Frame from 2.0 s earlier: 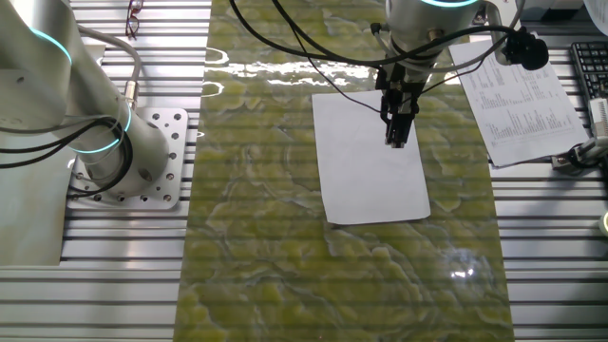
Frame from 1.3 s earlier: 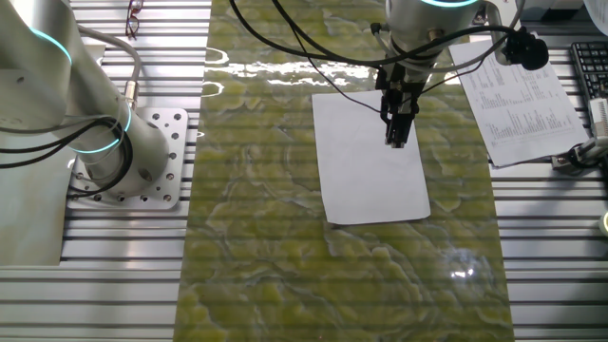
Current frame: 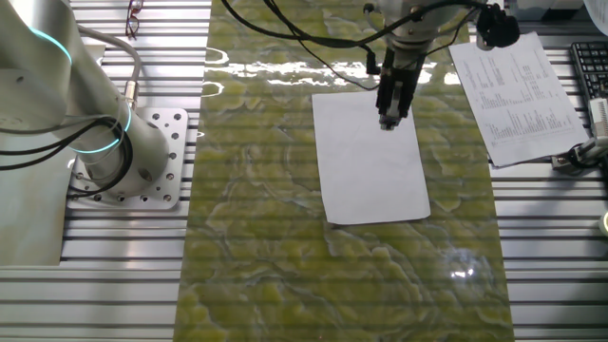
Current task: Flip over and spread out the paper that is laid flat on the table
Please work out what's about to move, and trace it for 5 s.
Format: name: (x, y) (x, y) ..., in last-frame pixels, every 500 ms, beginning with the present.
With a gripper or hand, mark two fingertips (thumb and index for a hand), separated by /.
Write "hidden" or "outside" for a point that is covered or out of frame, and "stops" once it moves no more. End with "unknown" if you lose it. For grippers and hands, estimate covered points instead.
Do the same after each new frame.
human hand: outside outside (333, 28)/(324, 39) (352, 66)/(347, 83) (363, 83)/(355, 92) (367, 86)/(357, 96) (368, 85)/(356, 96) (368, 84)/(356, 95) (367, 82)/(355, 93) stops

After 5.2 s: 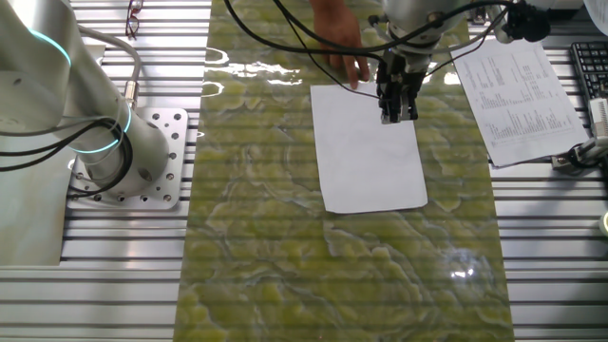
gripper: (386, 120)/(386, 120) (387, 120)/(387, 120) (387, 120)/(387, 120) (386, 120)/(386, 120) (387, 120)/(387, 120) (387, 120)/(387, 120) (384, 120)/(384, 120) (386, 120)/(386, 120) (387, 120)/(387, 120) (387, 121)/(387, 121) (396, 134)/(396, 134)

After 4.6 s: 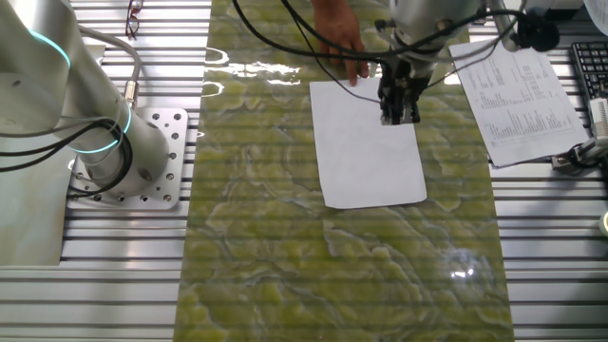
blank white paper sheet: (367, 143) (367, 143) (367, 143) (367, 143) (366, 140) (365, 137) (363, 132) (362, 129) (361, 126) (360, 124) (359, 120)
human hand: (365, 76)/(353, 85) (365, 75)/(353, 85) (365, 75)/(353, 85) (365, 75)/(353, 85) (364, 74)/(353, 83) (363, 71)/(352, 80) (361, 67)/(350, 76) (360, 63)/(350, 73) (360, 61)/(349, 70) stops
gripper: (386, 121)/(386, 121) (399, 138)/(399, 138) (414, 150)/(416, 154) (416, 159)/(420, 166) (423, 166)/(428, 175) (421, 171)/(427, 180) (421, 171)/(428, 179) (415, 163)/(429, 177) (417, 169)/(424, 175) (413, 171)/(420, 178) (409, 172)/(415, 178)

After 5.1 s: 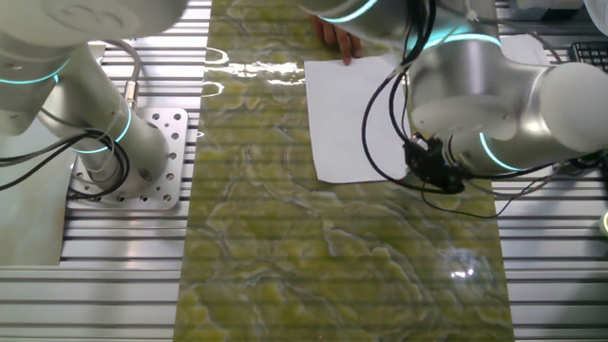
blank white paper sheet: (359, 119) (368, 123) (377, 125) (386, 128) (386, 128) (389, 127) (389, 126) stops
gripper: (408, 172)/(413, 177) (419, 162)/(419, 162) (441, 162)/(441, 162) (440, 143)/(440, 143) (437, 131)/(437, 131) (436, 120)/(436, 120) (433, 114)/(433, 114) (431, 110)/(431, 110) (431, 108)/(431, 108) (425, 98)/(425, 98) (419, 89)/(419, 89)

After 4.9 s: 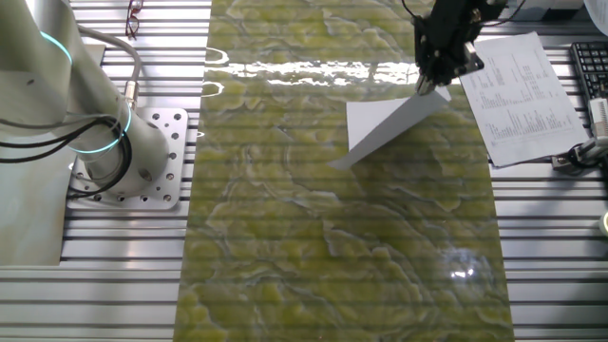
blank white paper sheet: (388, 123) (386, 122) (389, 119) (392, 116) (394, 113) (395, 109) (396, 106) (397, 108) (397, 108) (392, 102) (387, 95)
gripper: (420, 90)/(420, 90) (416, 86)/(416, 86) (414, 82)/(414, 82) (412, 81)/(412, 81) (414, 78)/(414, 78) (417, 70)/(417, 70) (419, 64)/(419, 64) (417, 69)/(417, 69) (417, 69)/(417, 69) (412, 60)/(412, 60) (403, 41)/(403, 41)

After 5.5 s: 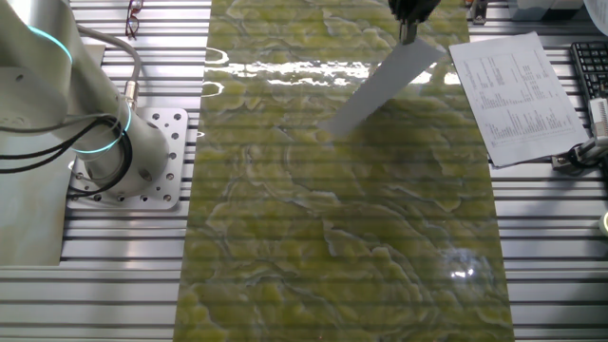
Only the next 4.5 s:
blank white paper sheet: (382, 88) (386, 85) (392, 85) (393, 84) (393, 88) (394, 92) (393, 90) (397, 77) (400, 72) (404, 74)
gripper: (403, 40)/(403, 40) (409, 33)/(409, 33) (418, 12)/(418, 12) (406, 24)/(406, 24) (398, 29)/(398, 29) (390, 26)/(390, 26) (387, 15)/(387, 15) outside outside outside

